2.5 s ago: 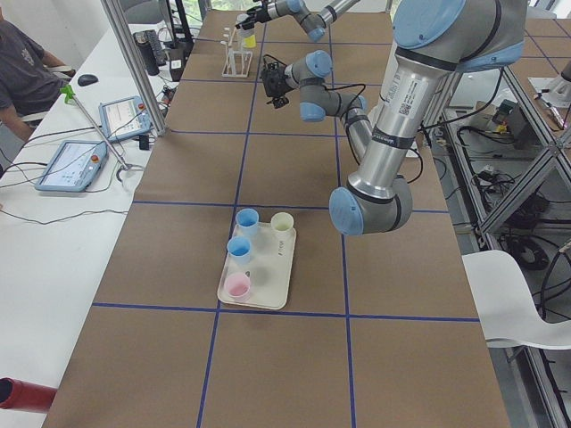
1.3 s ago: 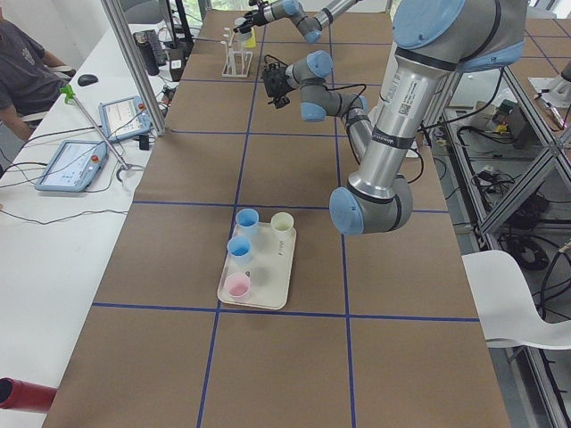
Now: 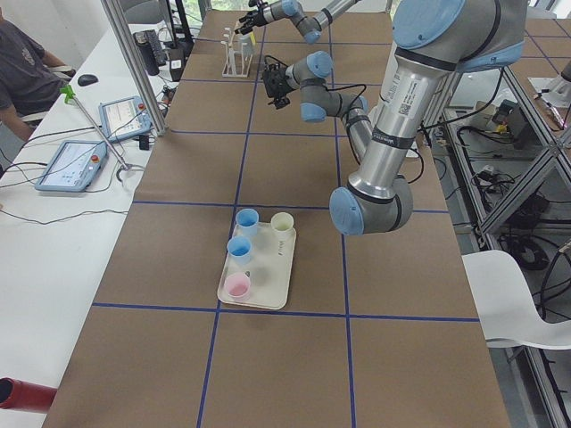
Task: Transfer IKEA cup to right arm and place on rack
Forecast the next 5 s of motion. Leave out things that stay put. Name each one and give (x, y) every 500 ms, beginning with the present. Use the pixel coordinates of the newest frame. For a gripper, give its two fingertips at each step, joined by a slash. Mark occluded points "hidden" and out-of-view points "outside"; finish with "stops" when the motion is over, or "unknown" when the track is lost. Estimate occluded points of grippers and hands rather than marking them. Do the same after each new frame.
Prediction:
cream cup: (282, 226) (282, 226) (282, 226) (282, 226) (282, 226) (282, 226) (282, 226) (282, 226) (282, 224) (280, 215) (273, 201)
robot's left gripper: (269, 103)/(263, 80) (266, 101)/(259, 77) (259, 112)/(253, 89) (257, 163)/(254, 140) (264, 202)/(260, 179) (278, 216)/(273, 194) (286, 233)/(281, 212) (287, 240)/(284, 224) (291, 240)/(287, 226) (294, 227)/(294, 226) (282, 208)/(282, 207)
robot's right gripper: (236, 35)/(240, 24) (235, 29)/(238, 21) (242, 27)/(244, 22) (250, 22)/(253, 24) (253, 27)/(259, 34) (259, 35)/(266, 44) (265, 44)/(272, 52) stops

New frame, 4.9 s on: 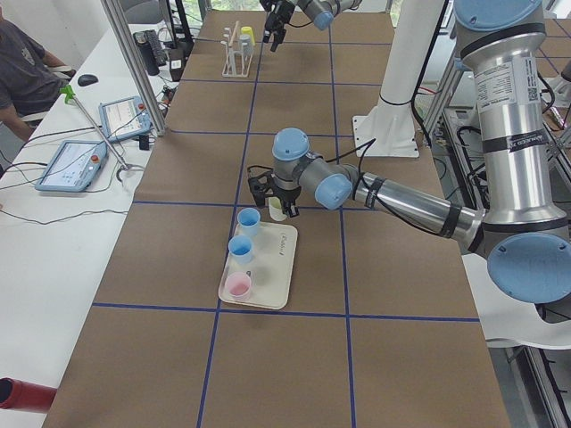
cream cup: (278, 208) (254, 177) (252, 143) (253, 109) (256, 83) (263, 73) (270, 63) (275, 55) (276, 54) stops
robot's left gripper: (286, 214)/(286, 213) (257, 174)/(257, 173) (250, 137)/(249, 137) (257, 111)/(256, 110) (268, 86)/(268, 86) (281, 67)/(281, 67) (283, 63)/(283, 63) (285, 60)/(284, 59) stops

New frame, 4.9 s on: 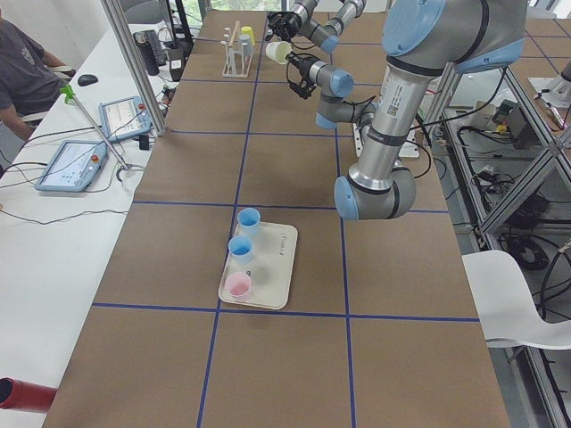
cream cup: (278, 52) (278, 52) (278, 52) (273, 48) (261, 42) (249, 39) (242, 36) (244, 33) (245, 31) (243, 33) (241, 35)
robot's left gripper: (287, 58)/(287, 57) (288, 58)/(288, 57) (289, 58)/(286, 55) (294, 63)/(282, 50) (293, 67)/(283, 50) (285, 82)/(279, 60) (276, 98)/(269, 75) (274, 109)/(268, 87) stops
robot's right gripper: (267, 43)/(276, 62) (267, 44)/(276, 62) (268, 49)/(274, 62) (265, 47)/(271, 60) (249, 36)/(253, 48) (239, 35)/(241, 42) (230, 28)/(235, 26) (236, 29)/(241, 23) (237, 34)/(241, 26) stops

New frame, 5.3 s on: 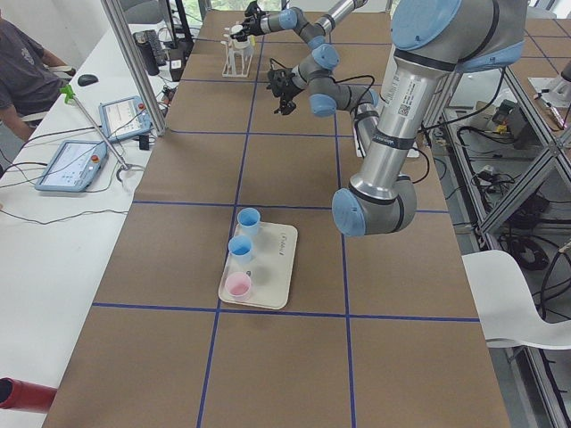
cream cup: (240, 37) (241, 39) (243, 41) (244, 46) (244, 52) stops
robot's left gripper: (275, 112)/(268, 90) (275, 112)/(269, 90) (275, 112)/(269, 90) (275, 112)/(269, 90) (274, 112)/(267, 90) (264, 124)/(258, 103) (250, 159)/(250, 140) (234, 205)/(239, 183) (218, 262)/(226, 236) (222, 296)/(231, 268) (225, 316)/(231, 287)
robot's right gripper: (232, 39)/(237, 31) (233, 40)/(238, 31) (235, 44)/(239, 35) (236, 46)/(241, 35) (238, 43)/(243, 32) (248, 42)/(251, 33) (260, 49)/(261, 44) (262, 51)/(265, 53) (262, 57)/(269, 63) (263, 66)/(269, 73) (264, 67)/(270, 74)

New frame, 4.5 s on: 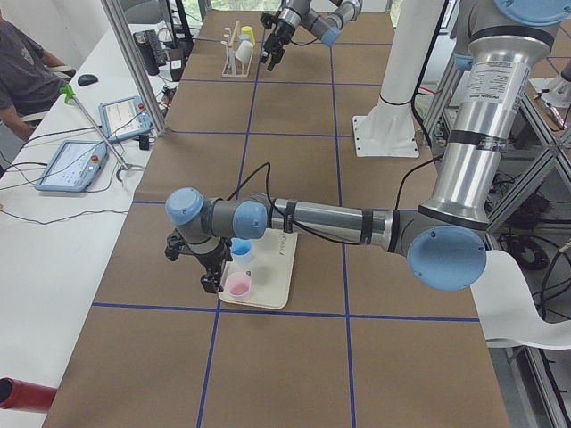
pink cup: (238, 287) (238, 287) (238, 287) (238, 287) (238, 287) (227, 279) (204, 249) (177, 209) (202, 155) (226, 100) (239, 80)
robot's left gripper: (222, 295)/(231, 267) (224, 316)/(231, 287) (233, 316)/(238, 288) (237, 311)/(241, 285) (239, 299)/(240, 296) (229, 289)/(229, 288) (195, 269)/(195, 268) (185, 202)/(185, 201) (218, 139)/(218, 138) (236, 107)/(236, 106) (247, 86)/(246, 86)
robot's right gripper: (263, 66)/(269, 73) (264, 67)/(270, 74) (265, 67)/(270, 74) (265, 67)/(271, 74) (265, 67)/(270, 74) (265, 67)/(270, 74) (264, 66)/(270, 73) (265, 64)/(271, 71) (265, 56)/(271, 67) (262, 50)/(269, 65) (260, 56)/(268, 72)

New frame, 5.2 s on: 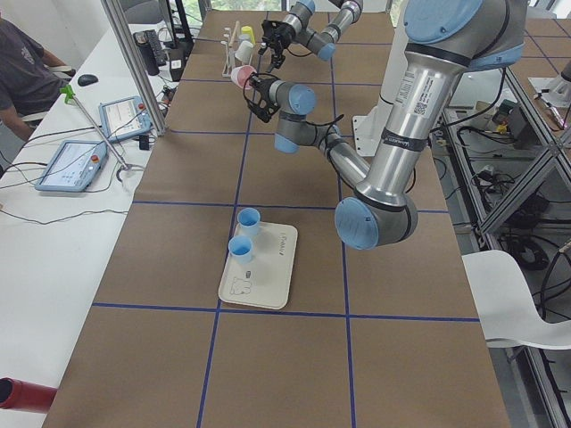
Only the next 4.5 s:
pink cup: (243, 77) (249, 74) (255, 71) (261, 68) (263, 67) (264, 66) stops
robot's left gripper: (252, 84)/(251, 84) (260, 79)/(260, 79) (267, 75)/(267, 74) (271, 73)/(270, 73) (274, 74)/(274, 73) stops

